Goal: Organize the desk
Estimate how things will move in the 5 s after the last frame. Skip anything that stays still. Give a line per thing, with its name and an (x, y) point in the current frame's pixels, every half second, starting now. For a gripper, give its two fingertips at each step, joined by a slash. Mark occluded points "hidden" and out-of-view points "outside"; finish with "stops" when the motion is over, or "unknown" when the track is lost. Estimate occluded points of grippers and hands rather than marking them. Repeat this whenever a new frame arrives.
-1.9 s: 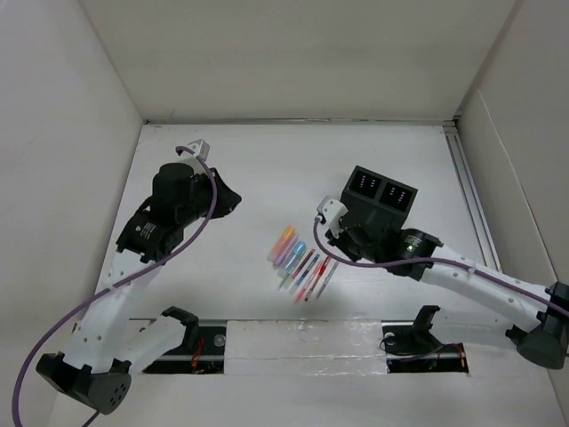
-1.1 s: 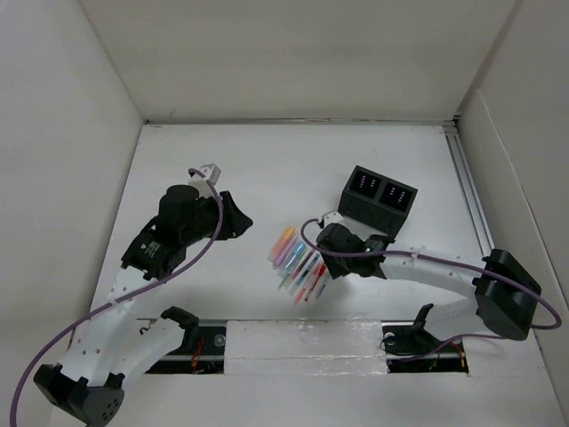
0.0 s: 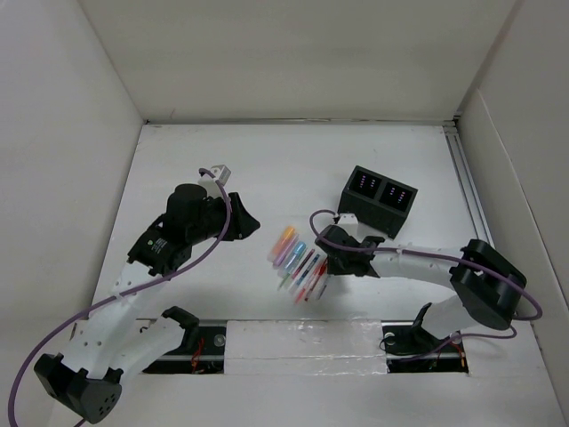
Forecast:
gray pen: (329, 278) (340, 267) (375, 206) (401, 158) (397, 168) (393, 191) (392, 197) stops
red pen: (317, 278) (317, 278) (317, 278) (317, 278) (317, 278) (317, 278) (317, 278) (317, 278) (319, 278) (326, 278) (339, 278)
robot's left gripper: (248, 222)/(259, 223) (248, 222)/(258, 222) (250, 214)/(261, 214) (253, 205)/(263, 205) (255, 204)/(265, 204) (254, 202)/(265, 201) (248, 202)/(259, 202) (248, 213)/(258, 213) stops
robot's right gripper: (332, 266)/(339, 266) (342, 263)/(343, 263) (377, 180)/(378, 180) (399, 136)/(401, 136) (395, 149)/(396, 149) (386, 174)/(403, 167) (357, 219)/(357, 218) (323, 275)/(333, 270) (319, 268)/(327, 266) (326, 267)/(330, 266) (335, 263)/(336, 263)

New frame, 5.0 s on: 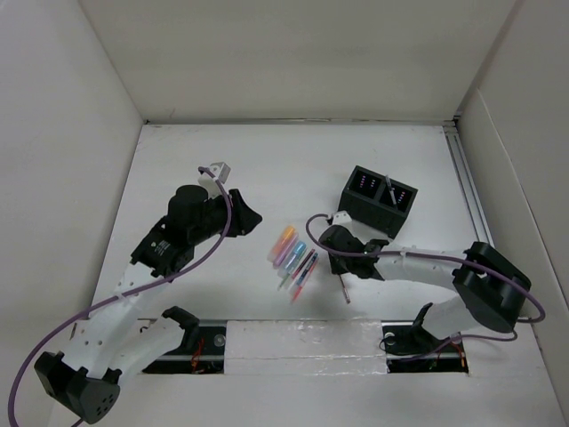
red pen: (340, 278) (360, 220) (397, 156) (393, 187) (389, 207) stops
robot's left gripper: (250, 216)/(260, 216) (250, 214)/(260, 214) (249, 208)/(259, 208) (249, 204)/(261, 204) (245, 203)/(259, 202) (241, 205)/(255, 205) (240, 206)/(253, 206) (239, 210)/(253, 209) stops
robot's right gripper: (335, 263)/(336, 263) (374, 169)/(374, 169) (395, 138)/(395, 138) (389, 168)/(403, 162) (363, 205)/(363, 205) (318, 274)/(322, 272) (304, 266)/(310, 264) (310, 269)/(315, 267) (313, 268)/(319, 266) (308, 261)/(316, 258) (309, 264)/(317, 261)

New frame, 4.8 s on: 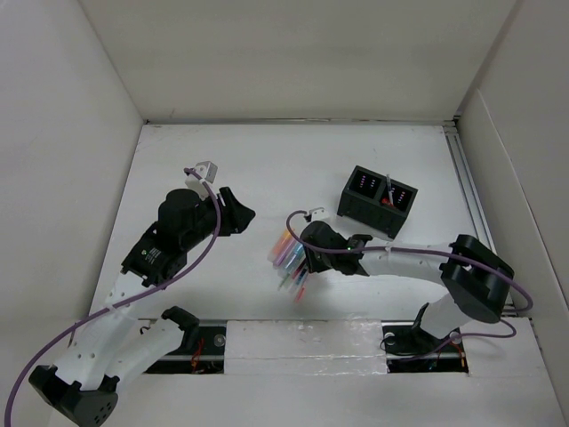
coral orange pen: (306, 283) (312, 282) (331, 274) (377, 192) (397, 170) (395, 189) hidden hidden (395, 198) stops
robot's right gripper: (308, 262)/(316, 260) (314, 266)/(320, 265) (326, 261)/(326, 261) (380, 150)/(380, 150) (397, 145)/(397, 145) (389, 168)/(407, 160) (336, 227)/(339, 225) (307, 261)/(318, 255) (305, 261)/(315, 256) (311, 262)/(319, 259) (310, 258)/(319, 254)

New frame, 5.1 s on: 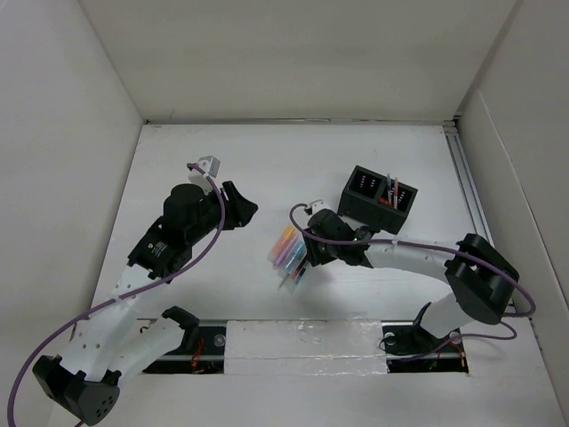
blue pen: (303, 272) (309, 270) (332, 249) (369, 202) (399, 167) (394, 185) hidden (391, 196) stops
robot's right gripper: (309, 257)/(318, 253) (306, 260)/(315, 257) (320, 262)/(324, 260) (345, 206)/(345, 206) (396, 145)/(396, 145) (387, 169)/(401, 163) (338, 213)/(339, 212) (307, 256)/(317, 252) (306, 255)/(315, 253) (303, 250)/(311, 248) (302, 252)/(310, 249)

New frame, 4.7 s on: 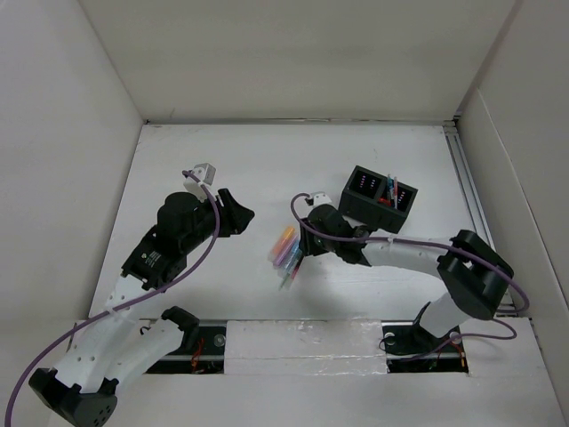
dark pink pen: (298, 268) (304, 266) (314, 267) (336, 253) (385, 197) (397, 179) (394, 184) (390, 197) stops
pale green pen: (291, 269) (291, 269) (291, 269) (291, 269) (291, 269) (291, 269) (291, 269) (291, 269) (291, 269) (289, 267) (302, 264)
robot's left gripper: (240, 212)/(252, 211) (240, 212)/(252, 211) (239, 211)/(252, 211) (243, 209)/(256, 208) (246, 195)/(259, 194) (245, 195)/(258, 194) (240, 197)/(252, 195) (240, 195)/(246, 195) (238, 200)/(247, 199) stops
robot's right gripper: (300, 245)/(309, 243) (301, 252)/(308, 250) (312, 256)/(319, 253) (330, 247)/(330, 247) (387, 167)/(387, 167) (396, 147)/(396, 147) (385, 166)/(400, 161) (333, 194)/(333, 194) (297, 259)/(306, 249) (291, 258)/(300, 251) (298, 255)/(305, 250)

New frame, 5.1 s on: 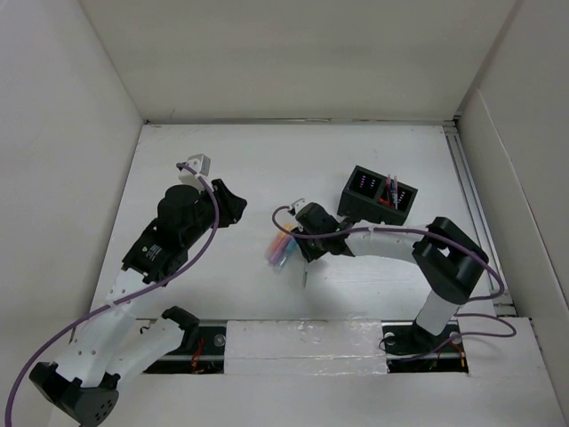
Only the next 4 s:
pale green pen: (307, 263) (330, 255) (399, 155) (405, 186) (407, 199) hidden (407, 199) stops
robot's left gripper: (235, 201)/(245, 200) (236, 201)/(245, 200) (242, 199)/(251, 198) (243, 205)/(251, 204) (244, 206)/(253, 205) (244, 206)/(253, 204) (235, 208)/(244, 207) (234, 214)/(244, 213) (234, 214)/(244, 213)
robot's right gripper: (305, 253)/(312, 249) (320, 241)/(320, 241) (398, 138)/(398, 138) (395, 160)/(395, 160) (391, 162)/(399, 159) (318, 229)/(324, 224) (293, 248)/(306, 239) (283, 248)/(298, 243) (286, 243)/(296, 240)

